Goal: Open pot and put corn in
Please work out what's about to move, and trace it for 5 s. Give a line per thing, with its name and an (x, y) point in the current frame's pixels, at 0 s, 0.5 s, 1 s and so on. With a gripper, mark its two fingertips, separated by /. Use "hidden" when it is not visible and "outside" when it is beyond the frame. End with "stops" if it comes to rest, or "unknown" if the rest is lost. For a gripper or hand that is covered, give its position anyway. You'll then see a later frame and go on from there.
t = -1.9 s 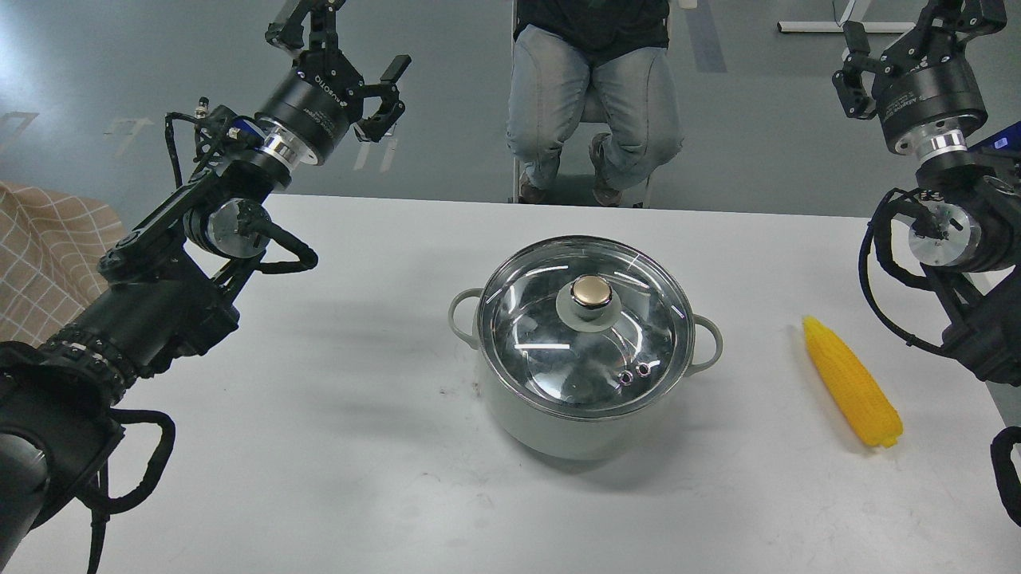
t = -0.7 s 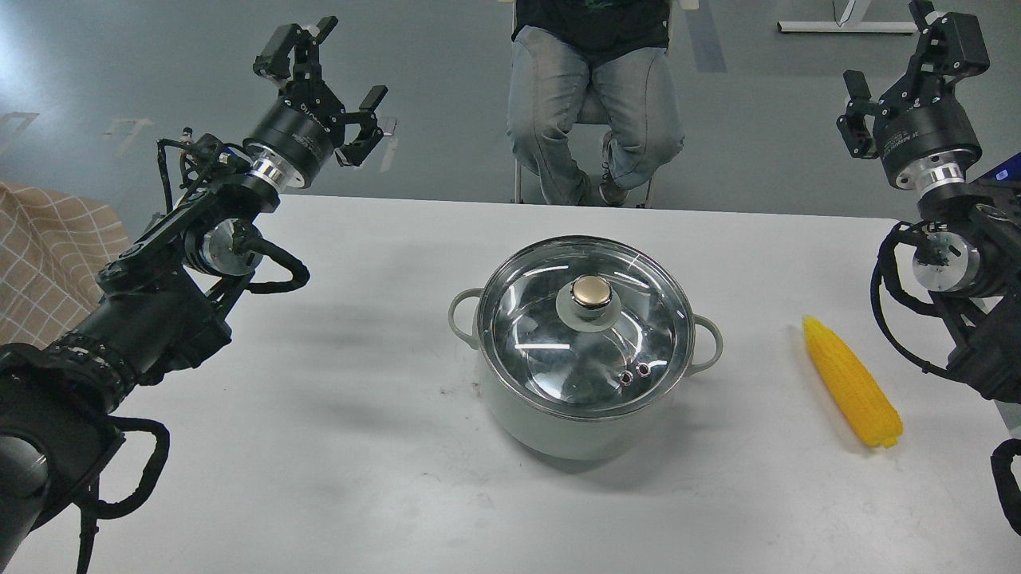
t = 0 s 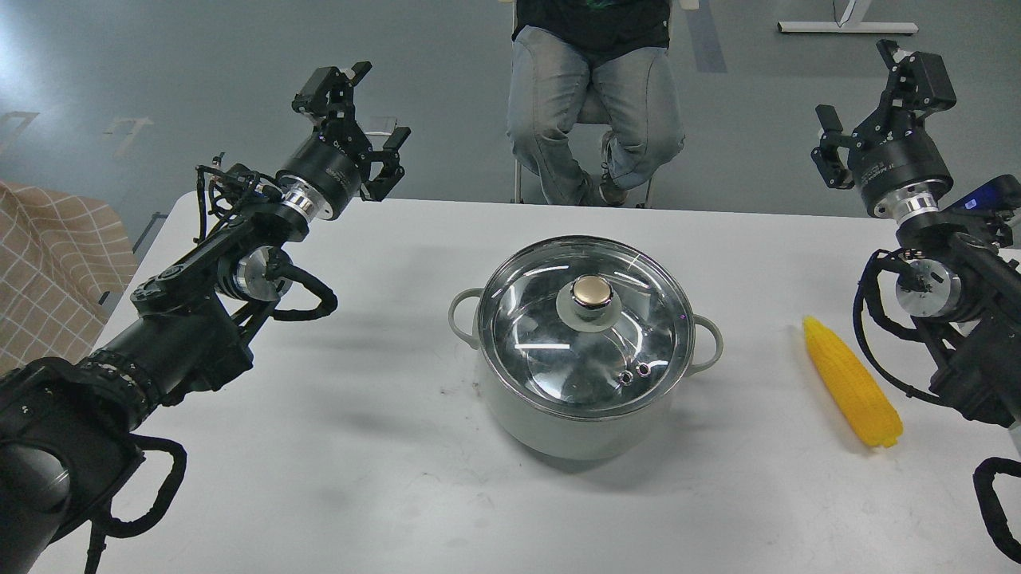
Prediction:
glass pot lid: (585, 325) (585, 325) (585, 325) (585, 325) (585, 325) (585, 325) (585, 325) (585, 325) (585, 325) (584, 291) (426, 197)
robot's left gripper: (362, 66)/(402, 125) (363, 54)/(405, 115) (363, 47)/(407, 108) (351, 13)/(390, 80) outside/(436, 8) (598, 245)/(566, 177) (639, 311)/(611, 245) (632, 315)/(616, 279) (621, 295)/(621, 294) (628, 269)/(627, 267) (474, 141)/(473, 139)
robot's right gripper: (888, 45)/(826, 104) (878, 36)/(815, 95) (878, 38)/(815, 97) (901, 35)/(837, 95) (917, 57)/(855, 115) (918, 58)/(856, 117) (915, 70)/(855, 127) (913, 77)/(853, 133) (910, 83)/(851, 139) stops

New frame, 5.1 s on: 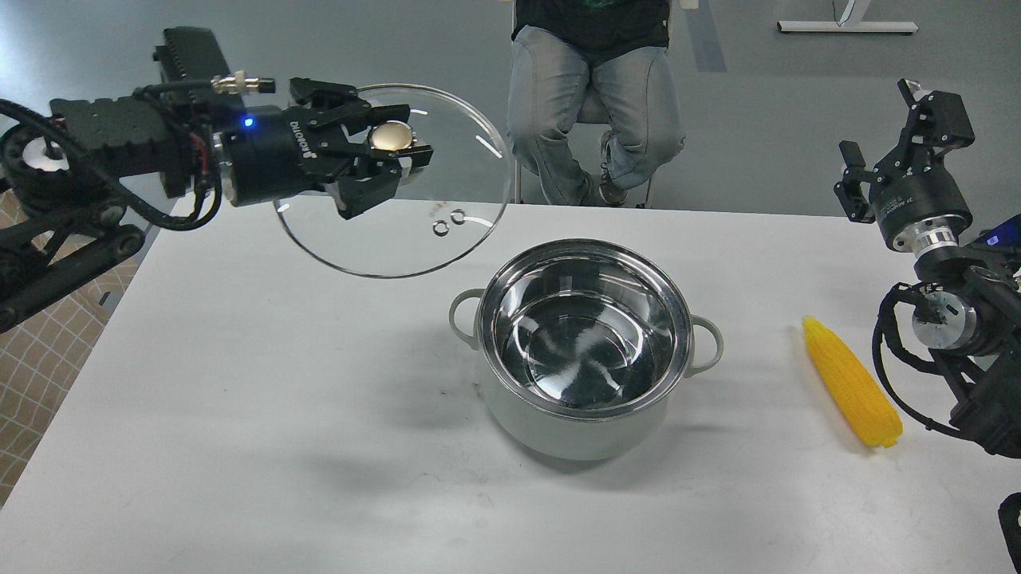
glass pot lid: (392, 180) (273, 285) (249, 360) (251, 364) stops
robot's left gripper: (431, 136)/(430, 134) (294, 242)/(293, 240) (255, 323)/(254, 322) (272, 341)/(239, 322) (263, 309)/(218, 286) (258, 99)/(206, 84) outside outside/(364, 22) outside/(384, 26) stops
robot's right gripper: (910, 85)/(851, 140) (908, 95)/(850, 150) (907, 96)/(849, 151) (906, 100)/(849, 155) (906, 102)/(849, 156) (943, 77)/(882, 135) (974, 20)/(953, 87) (904, 297)/(962, 289) (824, 378)/(875, 362) (830, 392)/(855, 384) (835, 383)/(835, 383)

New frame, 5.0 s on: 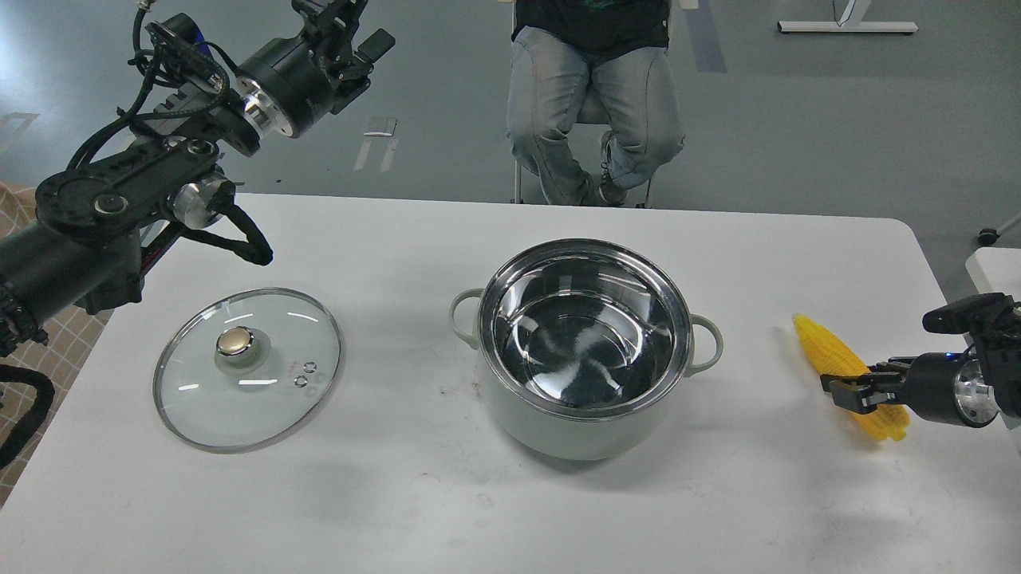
yellow corn cob: (852, 378) (904, 278) (803, 157) (674, 210) (585, 272) (581, 312) (571, 327) (568, 327) (583, 353) stops
robot's left gripper: outside/(386, 30) outside/(396, 32) outside/(400, 30) outside/(405, 31) outside/(415, 31) outside/(413, 30) outside/(413, 28) outside/(413, 28) outside/(413, 28) outside/(417, 30) outside/(421, 34)
robot's right gripper: (835, 382)/(835, 382) (867, 273)/(867, 273) (770, 168)/(770, 168) (644, 230)/(644, 230) (566, 285)/(566, 285) (565, 328)/(565, 328) (556, 345)/(558, 341) (556, 355)/(567, 325) (554, 363)/(574, 310) (556, 279)/(585, 225) outside

